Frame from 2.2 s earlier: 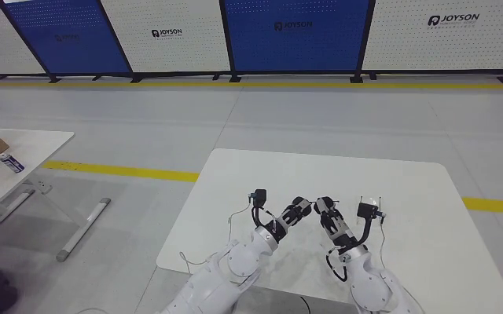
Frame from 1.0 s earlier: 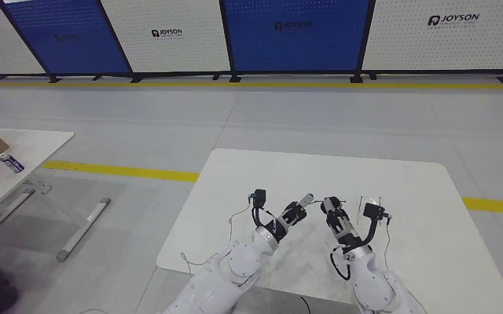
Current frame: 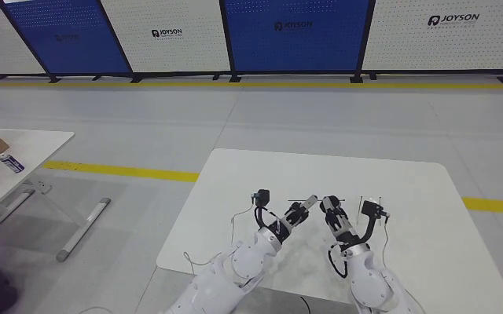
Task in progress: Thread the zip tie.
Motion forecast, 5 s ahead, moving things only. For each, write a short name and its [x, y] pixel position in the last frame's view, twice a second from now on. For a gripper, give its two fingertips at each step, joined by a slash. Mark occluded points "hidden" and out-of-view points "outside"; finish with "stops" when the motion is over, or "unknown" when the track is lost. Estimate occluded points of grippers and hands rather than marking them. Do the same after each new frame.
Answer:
robot's left gripper: [302, 207]/[317, 196] [310, 198]/[311, 197] stops

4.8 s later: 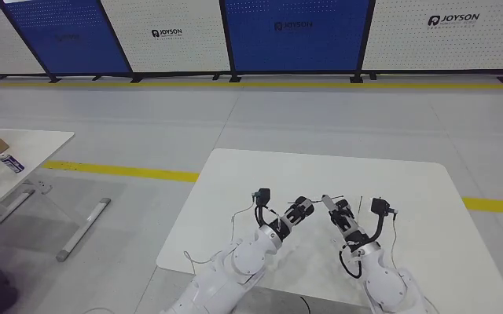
robot's right gripper: [322, 197]/[336, 203] [325, 197]/[325, 197] [322, 197]/[322, 197] [324, 196]/[324, 196] [325, 195]/[325, 195] [324, 196]/[325, 196] [331, 198]/[346, 206] [333, 195]/[361, 201] [334, 195]/[369, 199] [337, 203]/[373, 203] [325, 209]/[355, 204]

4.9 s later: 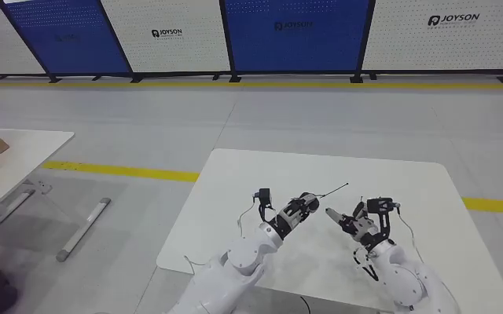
black zip tie: [321, 195] [322, 196] [323, 196] [324, 197] [326, 199] [327, 200] [323, 200] [322, 200] [319, 200] [313, 197] [307, 194]
robot's right gripper: [325, 210]/[356, 206] [321, 209]/[350, 205] [320, 204]/[337, 202] [319, 204]/[330, 202] [320, 203]/[329, 201] [321, 202]/[328, 201] [323, 202]/[323, 202] [322, 202]/[322, 202] [321, 203]/[321, 203] [321, 203]/[322, 203] [319, 203]/[332, 201]

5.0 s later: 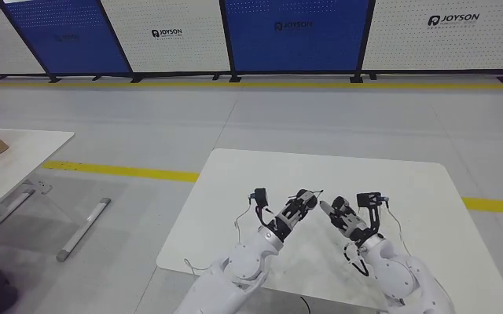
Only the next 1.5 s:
black zip tie: [307, 194] [296, 191] [284, 191] [271, 184]
robot's left gripper: [313, 190]/[313, 190] [301, 190]/[302, 190] [290, 188]/[290, 188] [276, 180]/[276, 180]
robot's right gripper: [319, 203]/[332, 201] [362, 195]/[379, 199] [379, 193]/[389, 199] [439, 187]/[431, 204]

